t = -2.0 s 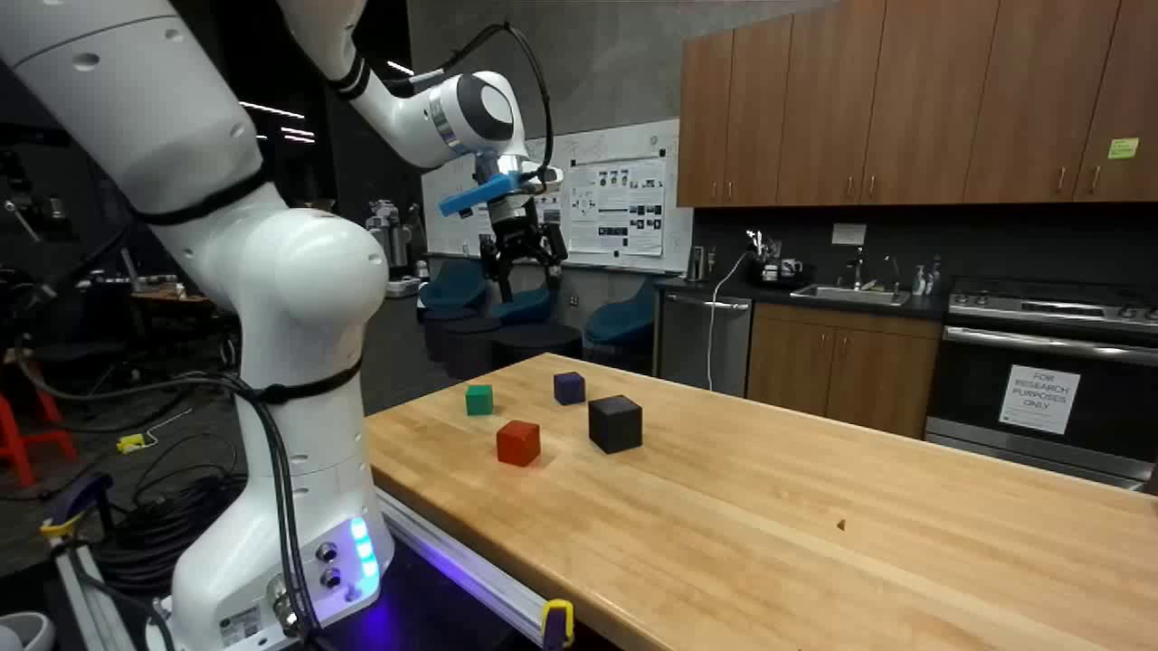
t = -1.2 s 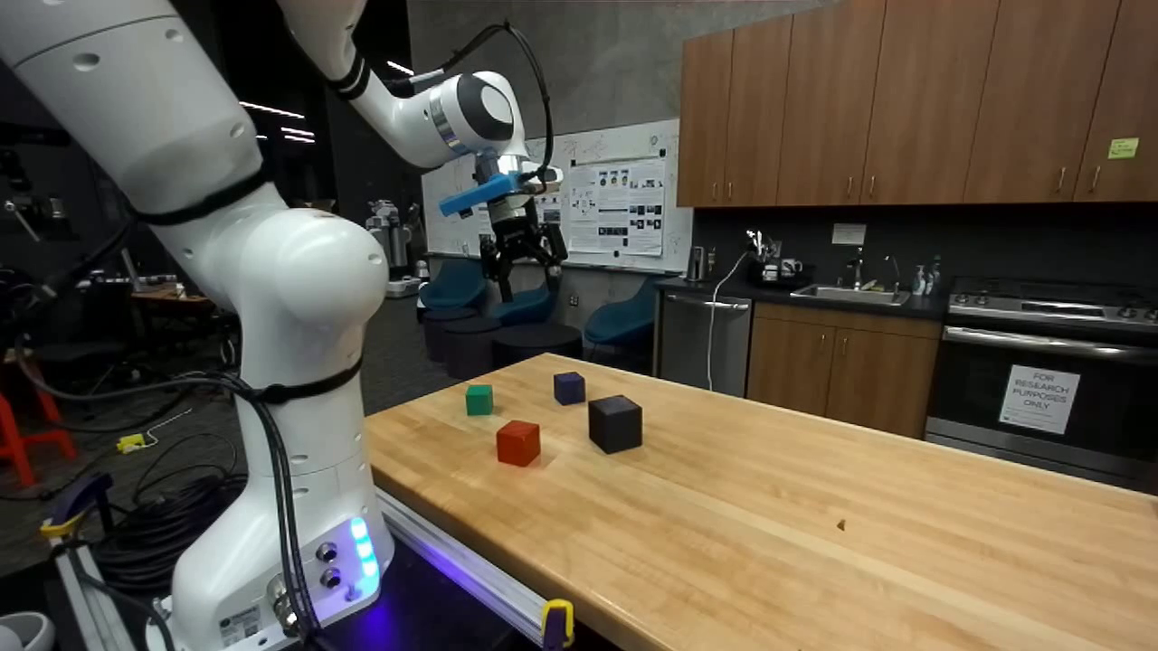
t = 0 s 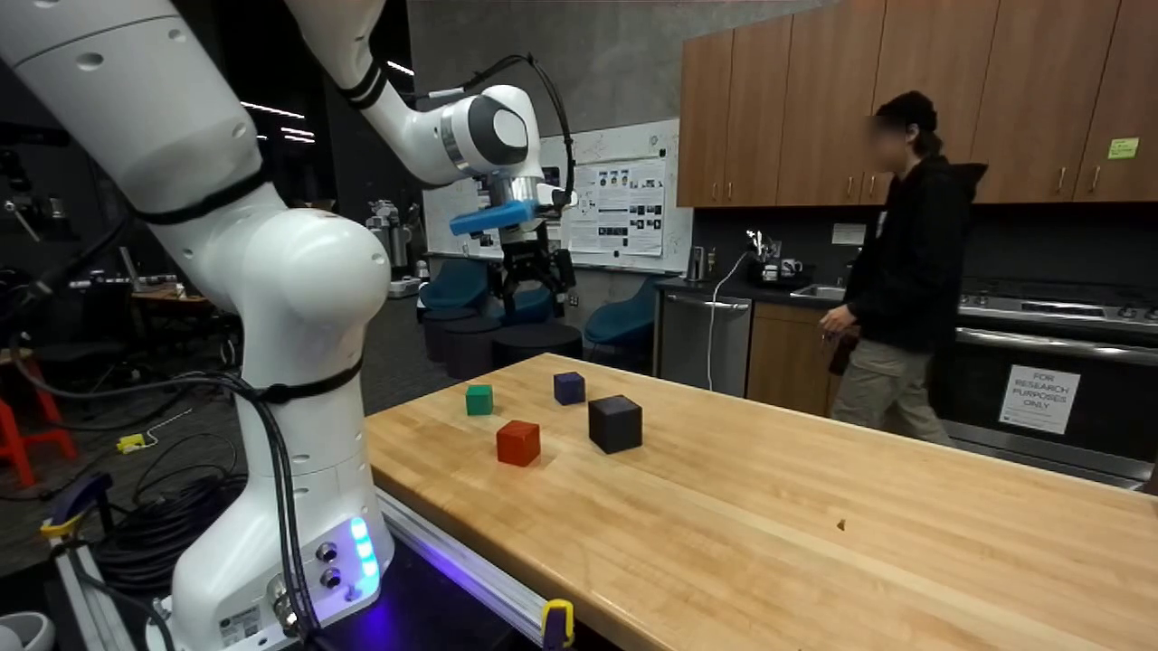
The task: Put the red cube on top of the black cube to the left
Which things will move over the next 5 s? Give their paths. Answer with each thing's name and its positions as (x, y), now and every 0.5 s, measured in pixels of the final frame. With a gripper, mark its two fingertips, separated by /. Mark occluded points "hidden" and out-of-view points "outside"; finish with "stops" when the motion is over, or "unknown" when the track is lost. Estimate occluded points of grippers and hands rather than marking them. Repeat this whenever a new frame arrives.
gripper: (559, 320)/(515, 323) (553, 342)/(507, 342) (551, 348)/(506, 345) (547, 362)/(502, 358) (540, 381)/(495, 376) (535, 398)/(491, 391) (543, 400)/(501, 393) (548, 410)/(505, 405) stops

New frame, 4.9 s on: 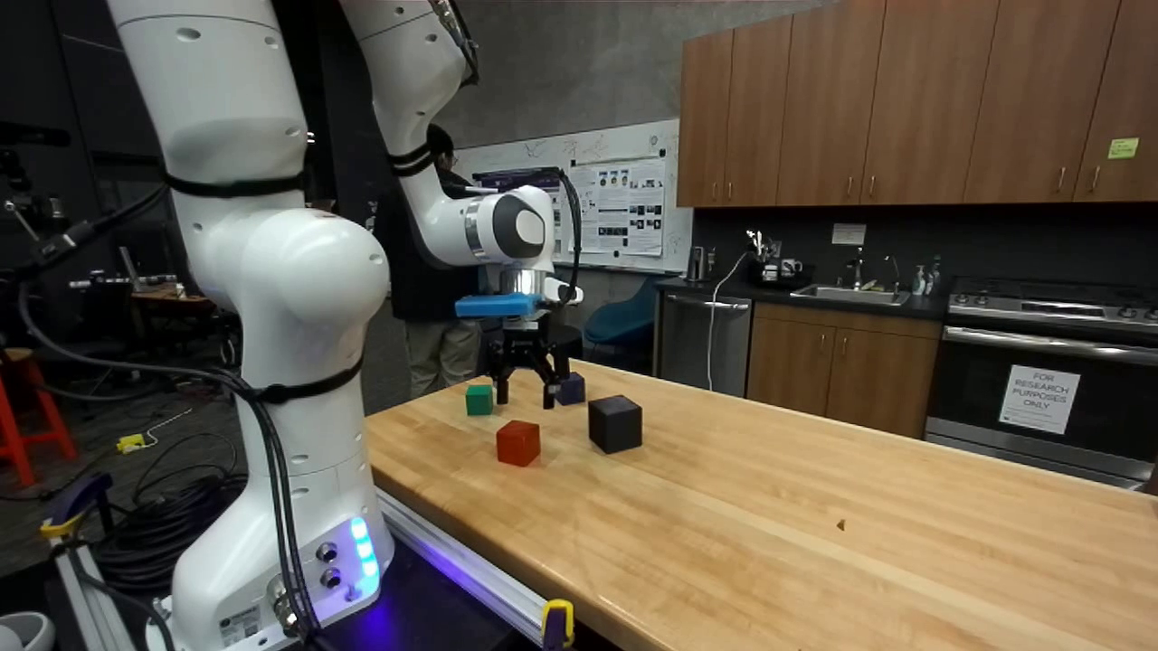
red cube: (518, 443) (518, 443) (518, 443) (518, 443) (517, 443) (514, 439) (515, 429) (515, 420) (518, 407) (529, 387) (539, 368)
gripper: (548, 410)/(505, 406) (547, 416)/(503, 411) (547, 425)/(504, 418) (540, 439)/(497, 430) (526, 452)/(499, 446) (526, 452)/(501, 445) (529, 448)/(503, 442) (528, 438)/(501, 433) (532, 415)/(506, 412) (545, 386)/(520, 384) (553, 369)/(528, 369)

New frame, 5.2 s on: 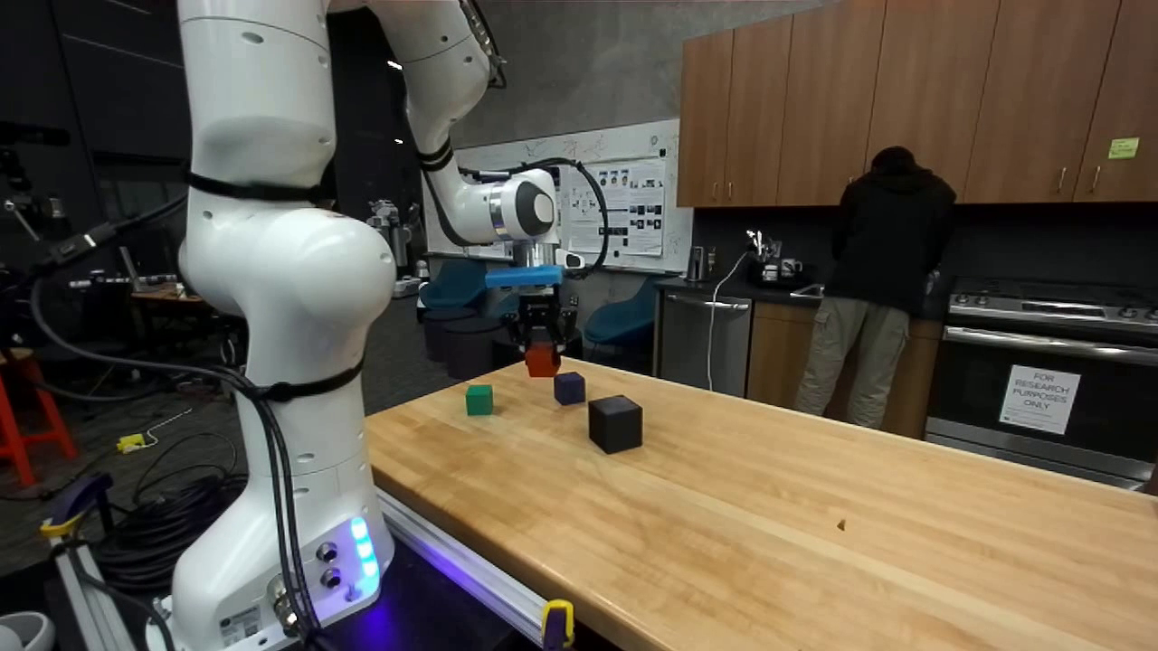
gripper: (556, 366)/(531, 366) (563, 362)/(540, 362) (570, 361)/(546, 362) (573, 362)/(550, 362) (567, 363)/(545, 361) (567, 366)/(546, 363) stops

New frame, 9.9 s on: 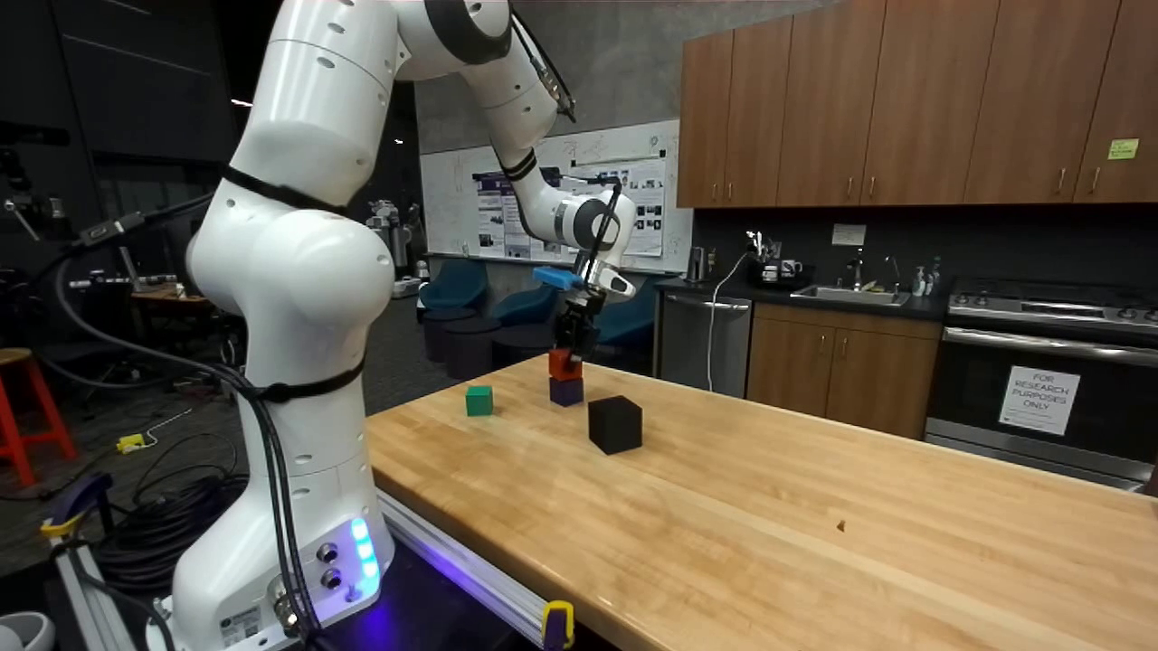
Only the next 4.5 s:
gripper: (567, 372)/(556, 364) (569, 373)/(556, 366) (568, 374)/(554, 367) (566, 374)/(551, 367) (574, 372)/(548, 361) (575, 365)/(548, 355) (573, 355)/(545, 346) (566, 345)/(537, 337) (559, 341)/(529, 332) (555, 341)/(523, 332)

